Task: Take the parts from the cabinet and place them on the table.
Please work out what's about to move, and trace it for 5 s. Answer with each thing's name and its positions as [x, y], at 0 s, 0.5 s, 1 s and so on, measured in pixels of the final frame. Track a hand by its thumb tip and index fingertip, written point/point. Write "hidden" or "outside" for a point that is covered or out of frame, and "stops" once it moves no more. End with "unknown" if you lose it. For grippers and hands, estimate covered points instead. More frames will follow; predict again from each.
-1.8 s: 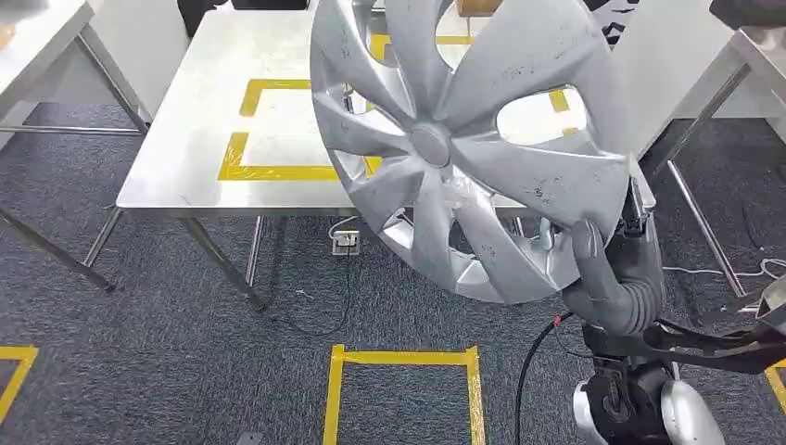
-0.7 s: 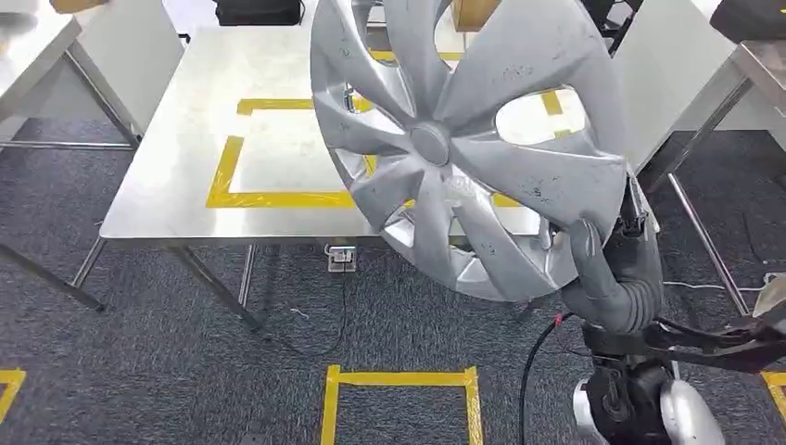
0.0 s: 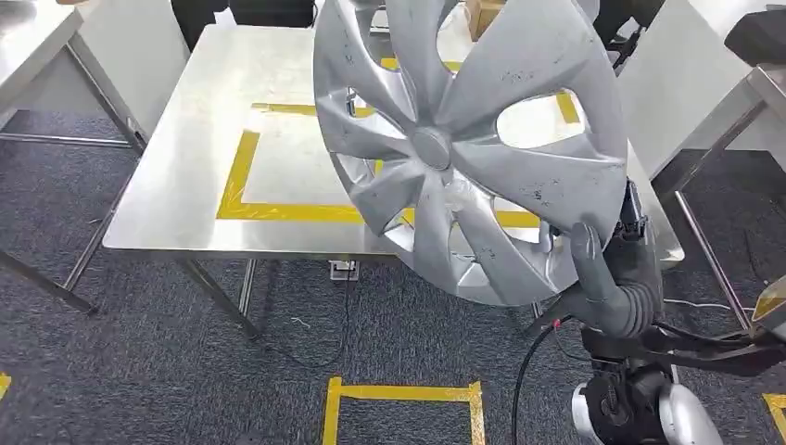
silver wheel hubcap: [467, 136] [463, 135] [467, 134] [470, 133] [467, 133] [467, 137] [459, 140] [459, 141] [479, 137] [562, 125] [584, 128]
right robot hand: [583, 225]/[566, 200] [578, 222]/[561, 198] [582, 222]/[565, 198] [584, 222]/[567, 198] [583, 222]/[566, 198] [584, 225]/[567, 200] [572, 225]/[556, 200] [567, 225]/[551, 200] [583, 222]/[568, 198] [607, 200]/[616, 175] [613, 194]/[628, 170]

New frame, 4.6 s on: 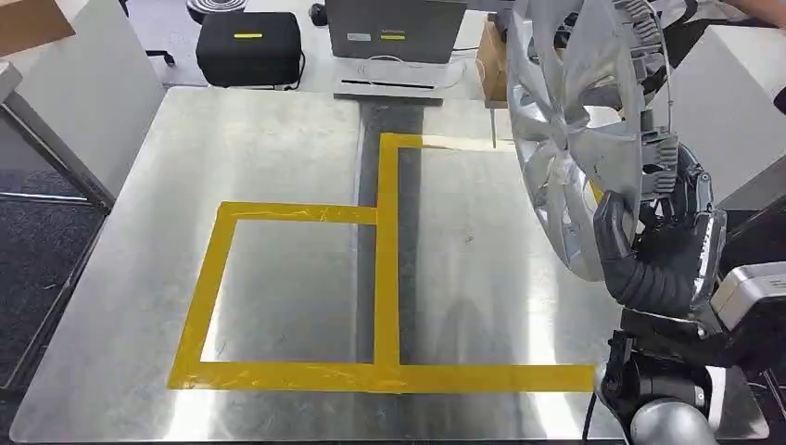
silver wheel hubcap: [582, 123] [585, 129] [584, 142] [575, 154] [561, 173] [551, 198] [543, 213] [523, 218] [506, 220] [493, 222] [492, 223]
right robot hand: [612, 194]/[626, 170] [613, 194]/[629, 170] [604, 199]/[626, 171] [586, 206]/[609, 173] [560, 218]/[580, 179] [531, 230]/[545, 190] [508, 239]/[516, 198] [487, 246]/[494, 206] [474, 249]/[478, 209] [464, 251]/[466, 211] [464, 252]/[465, 206]

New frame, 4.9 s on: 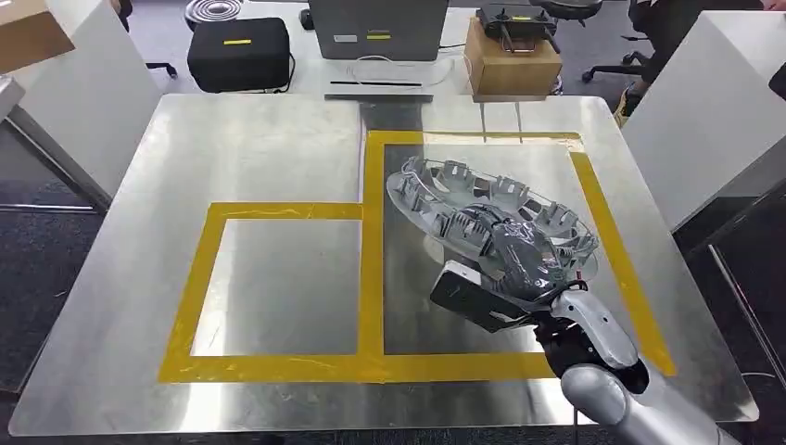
silver wheel hubcap: [493, 222] [489, 226] [489, 234] [489, 232] [481, 245] [475, 261] [475, 264] [475, 264] [485, 268] stops
right robot hand: [464, 251]/[465, 209] [462, 258]/[465, 194] [462, 263]/[465, 191] [462, 263]/[465, 191] [449, 276]/[445, 204] [441, 281]/[431, 207] [437, 275]/[427, 196] [434, 268]/[425, 183] [603, 233]/[657, 183] outside outside

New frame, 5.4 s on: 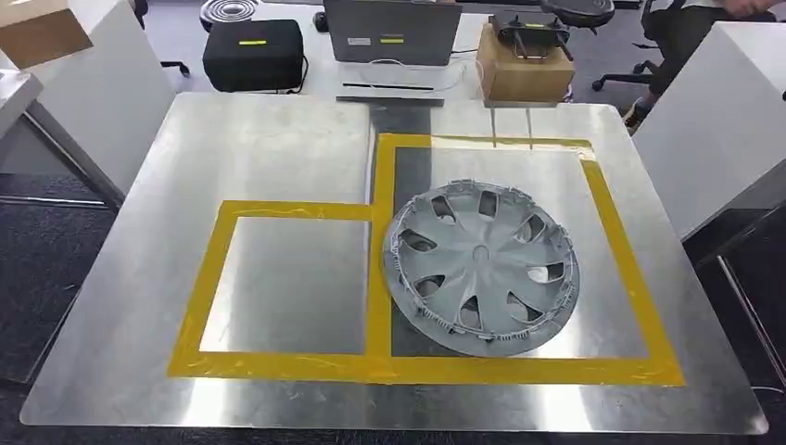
silver wheel hubcap: [481, 268] [475, 266] [475, 266] [476, 267] [476, 267] [479, 266] [484, 265] [484, 268] [499, 258] [505, 235] [510, 206]

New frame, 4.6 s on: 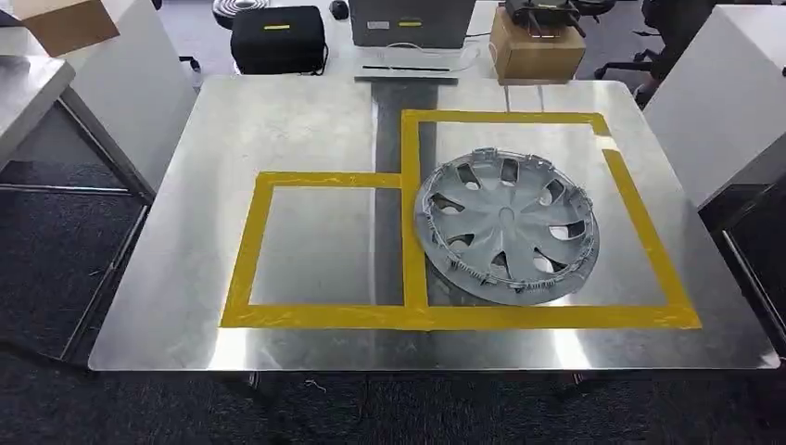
silver wheel hubcap: [506, 227] [511, 201] [513, 172] [515, 143] [496, 112] [507, 103] [492, 86] [493, 67] [486, 45] [483, 31] [480, 27]
human hand on the left: outside outside outside outside outside [27, 352]/[21, 335] [38, 317]/[31, 302] [68, 270]/[59, 258] [87, 231]/[79, 220] [99, 208]/[91, 197] [101, 200]/[92, 190]

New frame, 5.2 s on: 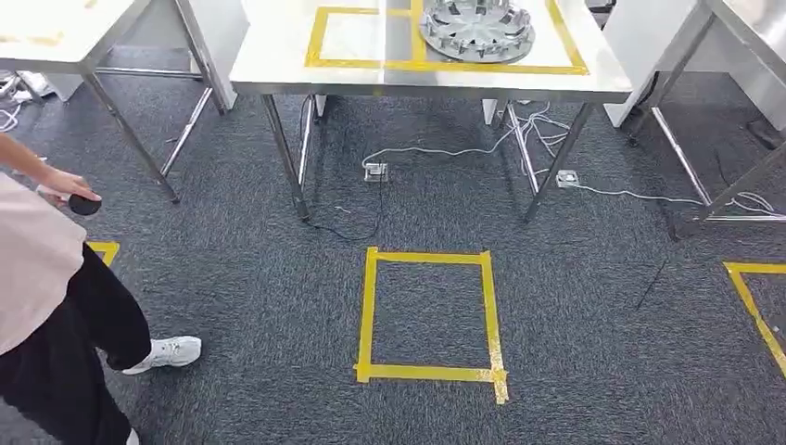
silver wheel hubcap: [478, 26] [472, 22] [472, 21] [470, 21] [439, 16] [383, 12] [304, 14] [218, 28] [122, 59] [27, 90] hidden
human hand on the left: [100, 198]/[91, 189] [100, 198]/[92, 189] [101, 195]/[93, 186] [98, 194]/[90, 183] [72, 209]/[63, 199] [25, 231]/[14, 220] outside outside outside outside outside

